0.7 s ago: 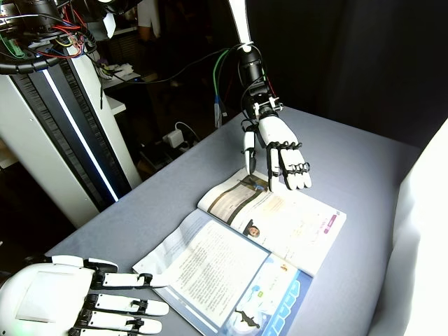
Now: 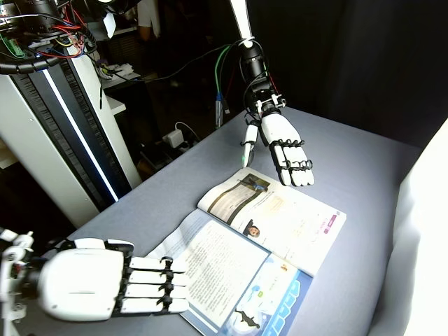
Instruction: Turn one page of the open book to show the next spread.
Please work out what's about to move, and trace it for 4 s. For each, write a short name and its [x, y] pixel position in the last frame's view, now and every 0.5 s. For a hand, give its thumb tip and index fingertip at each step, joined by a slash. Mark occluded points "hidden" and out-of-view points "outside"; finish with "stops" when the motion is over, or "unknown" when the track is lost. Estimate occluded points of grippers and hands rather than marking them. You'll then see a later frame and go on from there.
book page with blue printed side: [223, 278] [226, 275] [238, 265] [259, 241] [270, 219] [273, 213] [270, 215] stops
left white robot hand: [133, 246]/[187, 267] [141, 251]/[192, 271] [157, 245]/[207, 262] [188, 217]/[236, 225] [210, 174]/[254, 168] [203, 136]/[245, 118] [184, 134]/[223, 117] [161, 192]/[209, 196] [147, 226]/[200, 243]
right white robot hand: [245, 167]/[287, 185] [246, 165]/[287, 182] [246, 165]/[285, 182] [245, 166]/[282, 185] [246, 168]/[279, 186] [248, 166]/[280, 183] [251, 164]/[284, 179] [245, 161]/[285, 175] [241, 160]/[286, 173]

